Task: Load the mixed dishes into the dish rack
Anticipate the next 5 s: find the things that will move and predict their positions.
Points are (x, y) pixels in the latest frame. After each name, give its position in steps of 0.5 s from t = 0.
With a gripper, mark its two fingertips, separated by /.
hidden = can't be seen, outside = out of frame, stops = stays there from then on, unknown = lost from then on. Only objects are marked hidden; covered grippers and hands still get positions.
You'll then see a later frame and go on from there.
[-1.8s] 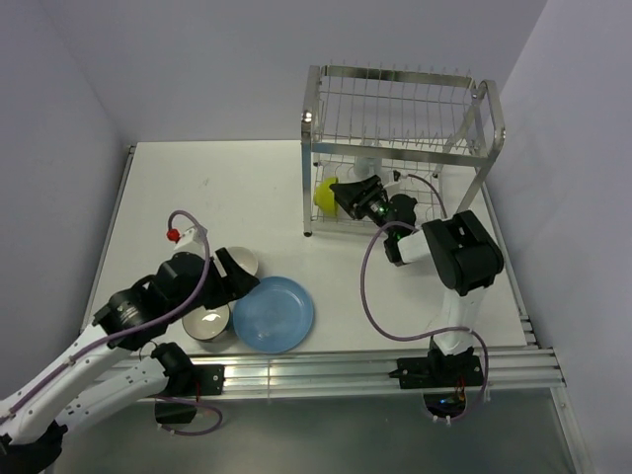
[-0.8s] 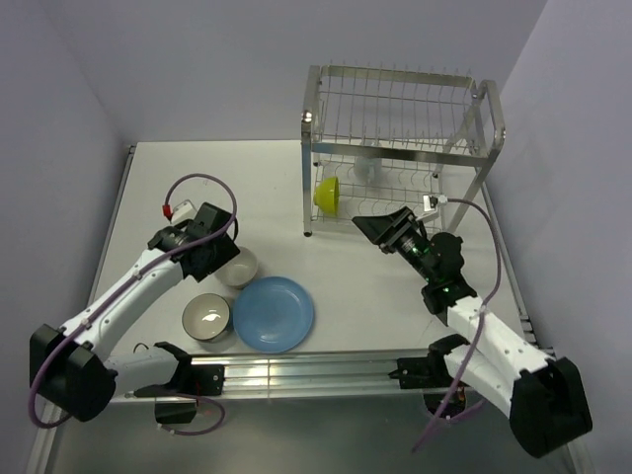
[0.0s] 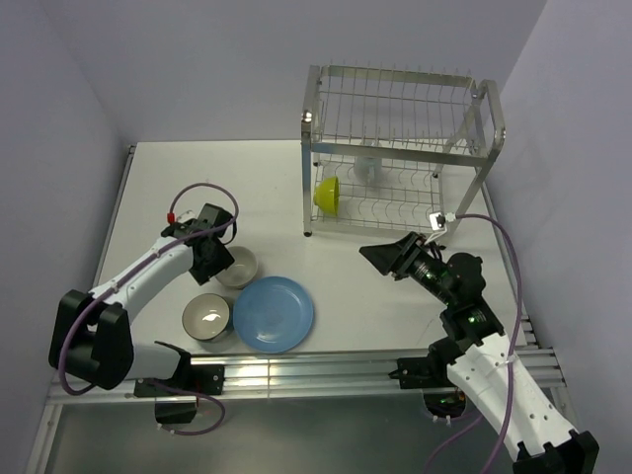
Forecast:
beige bowl: (236, 268) (242, 262) (253, 260) (270, 267) (280, 289) (280, 310) hidden hidden hidden hidden hidden
robot's left gripper: (208, 279)/(224, 268) (224, 276)/(226, 274) (222, 271)/(224, 271) (252, 267)/(254, 266) (267, 295)/(269, 295) (270, 315)/(272, 315) (271, 324)/(273, 324) (270, 329)/(272, 329) (269, 331)/(271, 331) (260, 321)/(294, 325) (223, 268)/(259, 259)
robot's right gripper: (360, 248)/(368, 249) (365, 250)/(374, 249) (359, 250)/(369, 248) (316, 285)/(324, 275) (303, 322)/(308, 307) (293, 345)/(297, 326) (288, 353)/(292, 336) (281, 357)/(282, 352) (279, 357)/(279, 355) (282, 359)/(283, 356) (289, 346)/(290, 343)

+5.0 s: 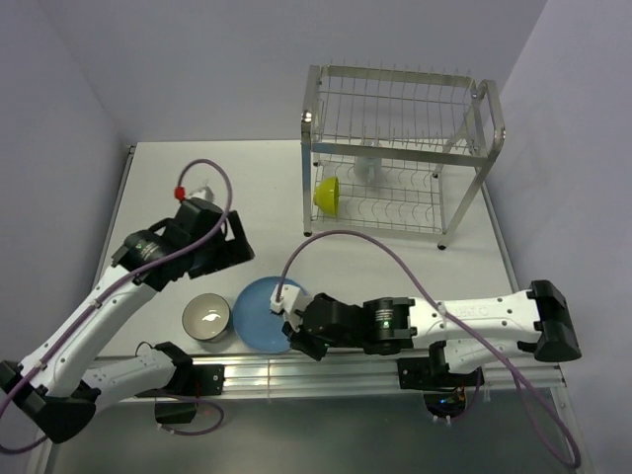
beige bowl: hidden (341, 260) (344, 248) (347, 227) (347, 210) (349, 195) (354, 190) (357, 188) (354, 191) (353, 190) (348, 195)
robot's left gripper: (217, 265)/(253, 254) (214, 264)/(247, 251) (216, 265)/(250, 252) (221, 268)/(253, 257) (220, 272)/(252, 261) (222, 274)/(253, 264) (222, 276)/(253, 266) (224, 278)/(255, 267) stops
robot's right gripper: (291, 343)/(292, 341) (324, 264)/(325, 264) (332, 244)/(333, 244) (343, 215)/(344, 216) (344, 196)/(344, 197) (346, 180)/(346, 181) (353, 175)/(353, 176) (354, 173)/(354, 174) (351, 176)/(351, 177) (349, 175)/(349, 176) (342, 181)/(343, 182)

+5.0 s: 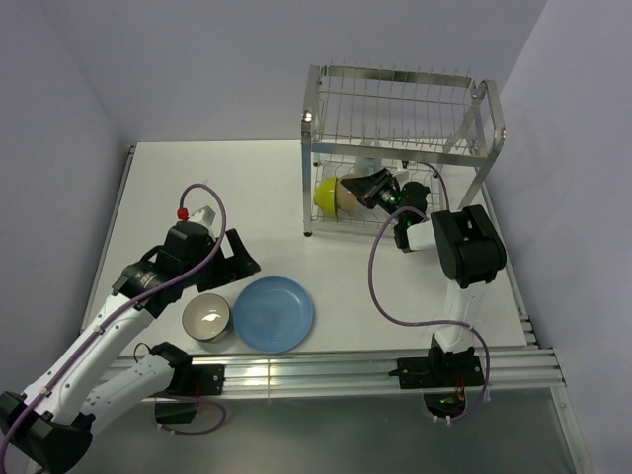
teal and white bowl: (207, 317) (207, 317) (207, 317) (207, 317) (207, 317) (207, 317) (207, 317) (205, 323) (204, 332) (206, 334) (247, 266)
robot's left gripper: (228, 277)/(258, 267) (227, 277)/(257, 267) (227, 279)/(257, 268) (216, 283)/(248, 271) (194, 294)/(228, 278) (207, 313)/(240, 301) (213, 332)/(242, 321) (220, 334)/(231, 329) (225, 337)/(233, 334) (230, 331)/(233, 330) (267, 253)/(270, 252)
robot's right gripper: (342, 181)/(343, 182) (347, 185)/(348, 186) (346, 188)/(350, 192) (351, 192)/(358, 198) (358, 206)/(367, 212) (365, 220)/(373, 226) (370, 229)/(379, 233) (374, 241)/(382, 243) (374, 247)/(382, 248) (372, 250)/(380, 251) (365, 254)/(372, 253)

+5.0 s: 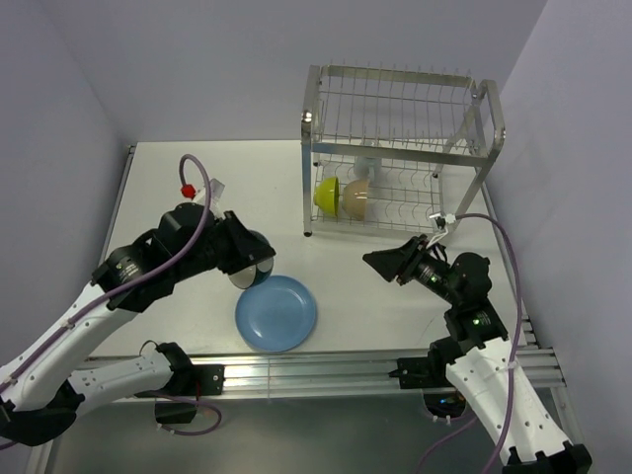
teal and white bowl: (251, 260) (310, 238) (311, 207) (298, 197) (288, 204) (256, 229) (252, 298) (261, 301) (268, 300) (272, 299) (273, 298)
robot's left gripper: (271, 251)/(274, 250) (320, 236)/(320, 235) (298, 193)/(296, 193) (291, 187)/(288, 186) (280, 197)/(276, 196) (266, 218)/(265, 218) (274, 290)/(276, 289) (286, 303)/(289, 303) (290, 305)/(293, 305) (281, 308)/(306, 306) (266, 277)/(297, 271)
robot's right gripper: (364, 255)/(370, 254) (358, 261)/(355, 261) (352, 236)/(334, 251) (329, 221)/(307, 236) (322, 231)/(301, 242) (360, 254)/(351, 250) (347, 256)/(360, 255) (356, 258)/(370, 257) (353, 263)/(370, 261) stops

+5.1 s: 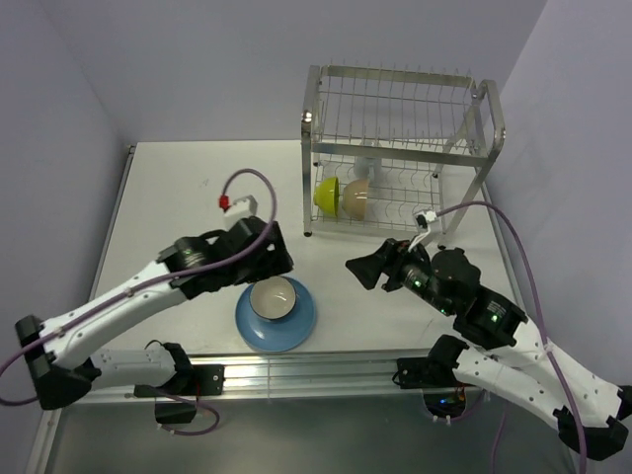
teal and white bowl: (273, 298) (273, 298) (273, 298) (271, 296) (272, 291) (295, 287) (327, 256) (351, 235) (363, 216) (370, 210) (379, 201)
robot's left gripper: (258, 270)/(290, 261) (200, 256)/(222, 233) (196, 271)/(217, 246) (197, 268)/(218, 243) (197, 267)/(218, 243) (198, 270)/(219, 246) (202, 269)/(222, 246) (202, 269)/(223, 246) (204, 268)/(225, 247) (207, 271)/(228, 250) (209, 269)/(229, 248)
robot's right gripper: (346, 262)/(367, 259) (285, 292)/(309, 278) (251, 310)/(272, 292) (250, 313)/(263, 301) (257, 305)/(257, 305) (266, 299)/(267, 298) (311, 252)/(311, 252) (350, 220)/(350, 220) (359, 204)/(359, 205) (365, 198)/(365, 199) (376, 189)/(376, 189)

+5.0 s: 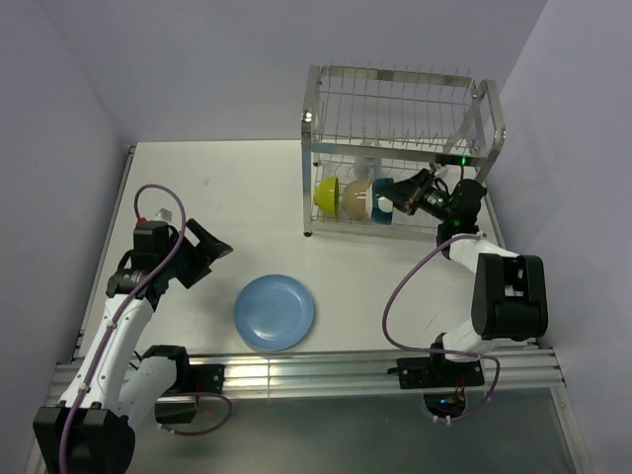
beige bowl: (355, 199) (355, 199) (359, 198) (363, 197) (363, 197) (364, 197) (364, 197) (366, 199) stops
teal and white bowl: (380, 200) (384, 193) (385, 194) (385, 194) (386, 194) (393, 197) (393, 197) (395, 198) (398, 200) stops
metal dish rack: (397, 153) (397, 153) (400, 151) (405, 148) (405, 148) (405, 148) (406, 149) (408, 151) stops
robot's left gripper: (209, 269)/(230, 248) (213, 267)/(233, 247) (215, 265)/(235, 245) (218, 264)/(237, 244) (220, 262)/(239, 243) (220, 262)/(239, 242) (219, 265)/(237, 245) (217, 270)/(235, 250) (217, 278)/(236, 257) (218, 275)/(237, 255) (216, 283)/(234, 262)
robot's right gripper: (377, 188)/(377, 188) (382, 178)/(382, 179) (381, 179)/(381, 180) (384, 178)/(384, 178) (385, 179)/(385, 180) (387, 180)/(390, 189) (393, 187)/(402, 197) (395, 202)/(408, 213) (396, 207)/(410, 217) (396, 213)/(414, 223) (380, 230)/(399, 237)

